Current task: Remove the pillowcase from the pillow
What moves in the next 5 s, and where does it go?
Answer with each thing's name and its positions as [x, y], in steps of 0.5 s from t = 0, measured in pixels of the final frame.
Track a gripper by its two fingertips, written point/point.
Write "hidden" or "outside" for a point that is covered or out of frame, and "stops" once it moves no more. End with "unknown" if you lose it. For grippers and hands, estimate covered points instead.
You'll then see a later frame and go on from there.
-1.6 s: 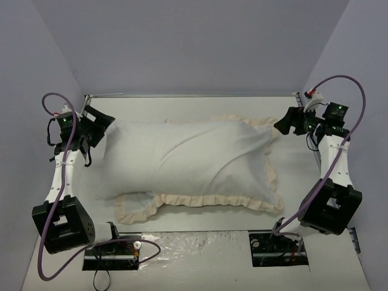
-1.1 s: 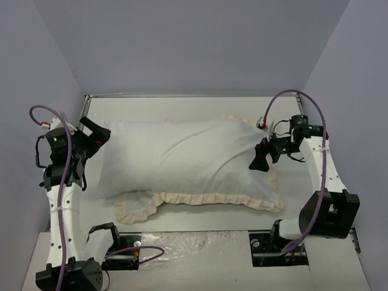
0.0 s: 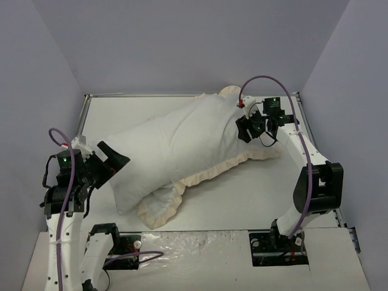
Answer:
white pillow: [172, 149] [172, 149] [173, 149] [173, 149] [173, 146] [172, 143] [170, 140] [170, 139] [170, 143] [171, 148] [179, 160]
pale pillowcase with cream ruffles: [204, 148] [205, 148] [206, 149] [206, 149] [204, 149] [203, 147] [203, 144] [202, 143] [211, 143] [221, 149] [228, 158]
robot's left gripper: [113, 172]/[128, 159] [135, 173]/[154, 171] [159, 167]/[176, 183] [153, 170]/[168, 187] [146, 169]/[152, 175] [149, 166]/[149, 166] [150, 160]/[150, 160] [150, 159]/[151, 159] [139, 151]/[139, 151] [142, 154]/[144, 154] [126, 134]/[144, 126]
robot's right gripper: [239, 137]/[247, 130] [243, 143]/[252, 133] [252, 150]/[261, 137] [253, 150]/[263, 138] [253, 151]/[263, 139] [249, 152]/[259, 141] [253, 161]/[260, 146] [255, 148]/[255, 148] [288, 134]/[288, 134] [291, 152]/[294, 150] [285, 129]/[294, 125]

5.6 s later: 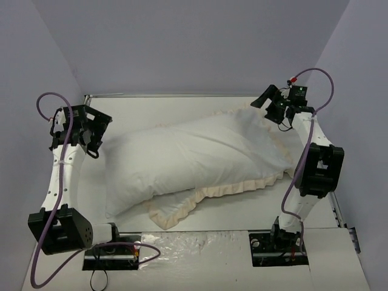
white pillow: [181, 162] [180, 162] [180, 161] [180, 161] [179, 162] [177, 160] [168, 156] [169, 153] stops
robot's left gripper: [102, 140]/[111, 121] [110, 146]/[117, 128] [107, 147]/[118, 131] [101, 153]/[114, 137] [119, 142]/[123, 137] [121, 133]/[122, 133] [102, 128]/[102, 128] [103, 113]/[115, 100] [142, 134]/[159, 135] [144, 167]/[160, 157] [154, 185]/[170, 170]
robot's right gripper: [251, 105]/[264, 115] [230, 112]/[239, 124] [232, 118]/[232, 118] [233, 110]/[233, 110] [237, 106]/[237, 106] [267, 110]/[267, 110] [303, 123]/[303, 123] [265, 128]/[272, 130] [257, 179]/[258, 162] [248, 193]/[249, 175] [245, 180]/[245, 179]

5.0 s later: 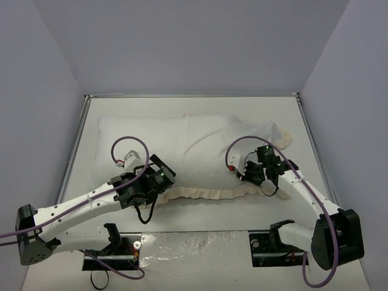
white pillow: [169, 153] [168, 148] [166, 142] [154, 141] [124, 150] [129, 146] [133, 144] [134, 144] [130, 145] [122, 149] [142, 130]
pale pillowcase with cream ruffles: [225, 158] [222, 155] [218, 150] [211, 150] [198, 154] [200, 151] [199, 150] [201, 148] [212, 151] [223, 164] [241, 153]
robot's left gripper: [155, 185]/[170, 170] [153, 176]/[163, 159] [158, 157]/[158, 157] [141, 146]/[141, 146] [117, 150]/[117, 149] [125, 146]/[125, 146] [128, 144]/[128, 143] [129, 143]/[130, 143] [120, 137]/[120, 137] [113, 137]/[113, 137] [136, 110]/[137, 110]
robot's right gripper: [245, 180]/[245, 179] [242, 176]/[242, 176] [240, 172]/[240, 172] [251, 154]/[251, 154] [269, 156]/[270, 154] [233, 178]/[235, 156] [220, 174]/[223, 152] [220, 163]/[220, 163] [257, 135]/[257, 135] [267, 147]/[267, 147] [285, 121]/[285, 121]

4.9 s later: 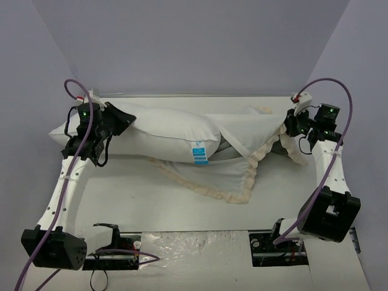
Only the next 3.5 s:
white pillow: [141, 133] [147, 120] [161, 136] [163, 159] [165, 164] [167, 165] [162, 170] [164, 170]
pale pillowcase with cream ruffles: [239, 153] [249, 152] [249, 152] [249, 152] [243, 140] [231, 149] [233, 154] [234, 154]
robot's left gripper: [133, 116]/[133, 116] [127, 87]/[127, 87] [142, 109]/[142, 109] [133, 142]/[133, 142] [129, 161]/[134, 156] [126, 150]/[138, 141] [118, 138]/[132, 130] [141, 140]/[156, 136]
robot's right gripper: [280, 124]/[280, 124] [285, 127]/[285, 127] [282, 136]/[282, 136] [278, 137]/[278, 137] [262, 99]/[262, 99] [221, 128]/[223, 126] [234, 133]/[249, 121] [272, 129]/[294, 125]

